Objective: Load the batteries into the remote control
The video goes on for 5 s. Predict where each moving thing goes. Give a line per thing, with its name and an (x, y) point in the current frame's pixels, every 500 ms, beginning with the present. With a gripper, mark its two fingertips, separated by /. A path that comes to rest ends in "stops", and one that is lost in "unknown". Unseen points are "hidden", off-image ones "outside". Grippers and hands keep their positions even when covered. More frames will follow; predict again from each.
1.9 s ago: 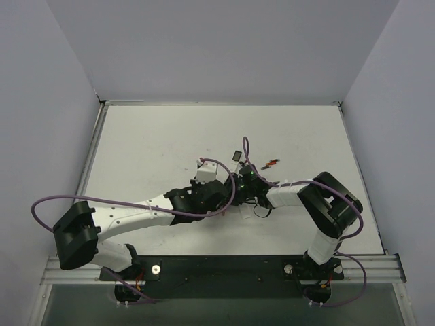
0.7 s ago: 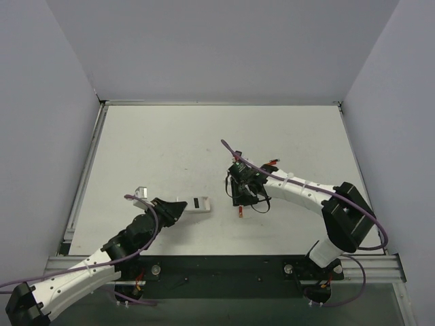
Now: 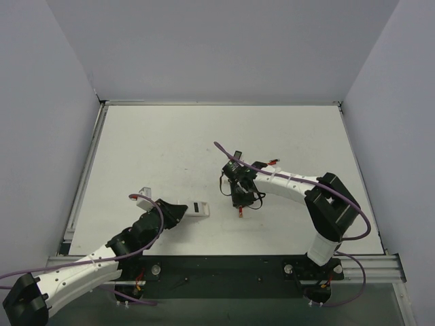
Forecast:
white remote control with open battery compartment: (192, 209) (192, 209) (194, 206) (195, 202) (198, 194) (200, 187) (199, 185) (197, 184) (196, 183) (194, 182) (191, 180)
red and orange battery: (241, 212) (239, 213) (238, 213) (237, 207) (235, 191) (222, 187) (218, 183) (215, 181) (212, 178) (211, 177) (208, 175)
robot's left gripper: (183, 208)/(186, 206) (183, 207)/(186, 206) (183, 203)/(186, 201) (185, 204)/(187, 202) (186, 195)/(188, 194) (189, 187)/(189, 187) (187, 185)/(187, 186) (186, 185)/(187, 185) (184, 183)/(184, 184) (182, 182)/(182, 183) (180, 182)/(180, 182)
robot's right gripper: (237, 207)/(240, 207) (237, 209)/(238, 209) (235, 208)/(236, 208) (234, 211)/(234, 211) (232, 187)/(233, 187) (221, 181)/(222, 181) (218, 175)/(219, 174) (214, 176)/(214, 176) (211, 175)/(212, 174) (207, 179)/(211, 176) (205, 182)/(213, 177)

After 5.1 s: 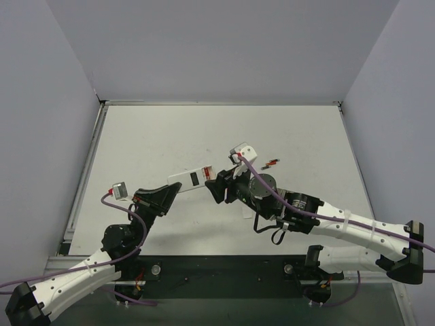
red and orange battery: (207, 174) (206, 174) (208, 177) (210, 179) (211, 180) (213, 181) (213, 181) (214, 182) (211, 181) stops
robot's right gripper: (207, 182)/(216, 176) (220, 184)/(233, 164) (218, 181)/(220, 169) (210, 179)/(210, 171) (211, 179)/(211, 173) (210, 178)/(210, 174) (209, 177)/(209, 175) (209, 179)/(209, 179) (210, 178)/(210, 175) (207, 185)/(208, 184) (209, 178)/(210, 177)

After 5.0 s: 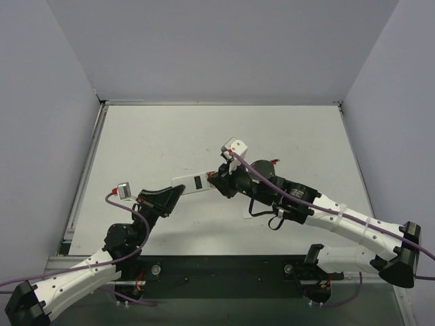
red and orange battery: (209, 179) (209, 176) (208, 175) (209, 177) (208, 177) (207, 177) (209, 180) (215, 185) stops
robot's right gripper: (210, 178)/(210, 177) (208, 175)/(209, 174) (207, 176)/(209, 176) (205, 180)/(209, 178) (204, 183)/(213, 177) (212, 180)/(220, 172) (217, 175)/(224, 162) (222, 186)/(222, 171) (219, 190)/(217, 179) (219, 187)/(217, 178) (216, 188)/(214, 179)

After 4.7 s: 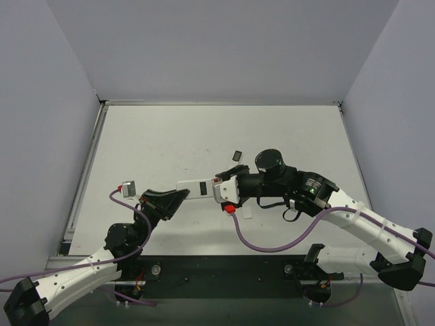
white remote control with open battery compartment: (200, 188) (200, 187) (199, 186) (200, 185) (202, 190) (209, 197) (204, 208) hidden hidden hidden (203, 199)
red and orange battery: (216, 186) (216, 185) hidden hidden hidden (224, 198) (216, 211) hidden hidden hidden (235, 225)
robot's left gripper: (187, 188)/(187, 189) (187, 187)/(186, 188) (185, 185)/(185, 186) (185, 184)/(185, 185) (190, 190)/(191, 190) (198, 196)/(199, 195) (192, 209)/(195, 208) (201, 204)/(206, 204) (207, 204)/(213, 205) (201, 198)/(206, 198) (197, 194)/(202, 192)
robot's right gripper: (217, 188)/(215, 179) (215, 187)/(214, 180) (212, 183)/(212, 181) (210, 179)/(210, 178) (213, 189)/(218, 174) (231, 187)/(241, 182) (227, 198)/(237, 198) (222, 206)/(232, 207) (222, 210)/(231, 211) (222, 211)/(229, 212) (225, 212)/(233, 213)

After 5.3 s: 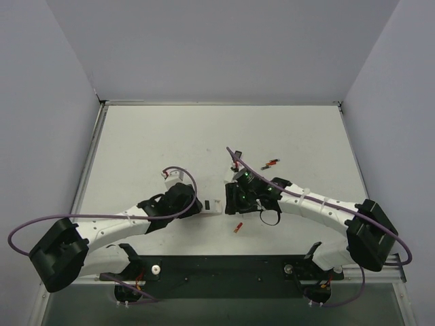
red and orange battery: (238, 228) (237, 227) (236, 226) (230, 221) (225, 217) (221, 214) (219, 212) (219, 212) (221, 214) (226, 214) (227, 199)
robot's left gripper: (190, 209)/(201, 206) (180, 217)/(199, 213) (176, 212)/(195, 211) (180, 210)/(199, 214) (183, 210)/(202, 216) (185, 211)/(203, 217) (190, 216)/(205, 221) (190, 217)/(203, 220) (187, 215)/(202, 217) (185, 216)/(204, 219) (189, 214)/(207, 220)
robot's right gripper: (228, 212)/(237, 211) (238, 226)/(249, 225) (236, 228)/(246, 227) (232, 226)/(240, 226) (230, 214)/(238, 214) (224, 211)/(231, 212) (222, 211)/(228, 211) (218, 208)/(225, 209) (221, 211)/(226, 211) (225, 213)/(225, 213) (224, 191)/(225, 190)

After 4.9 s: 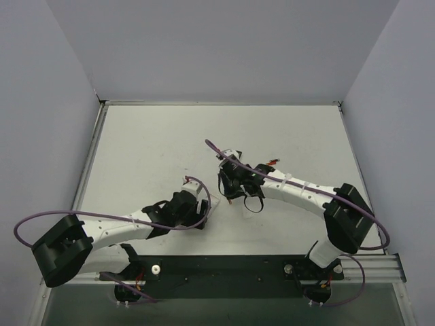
red and orange battery: (229, 200) (213, 194) (212, 199) (212, 199) hidden hidden hidden hidden hidden hidden hidden
robot's right gripper: (226, 195)/(227, 195) (207, 189)/(207, 189) (205, 196)/(205, 196) (206, 196)/(206, 196) (208, 196)/(208, 196) (209, 196)/(209, 196) (209, 196)/(209, 196) (208, 196)/(208, 196) (207, 197)/(209, 196) (208, 197)/(210, 196) (211, 198)/(212, 197)

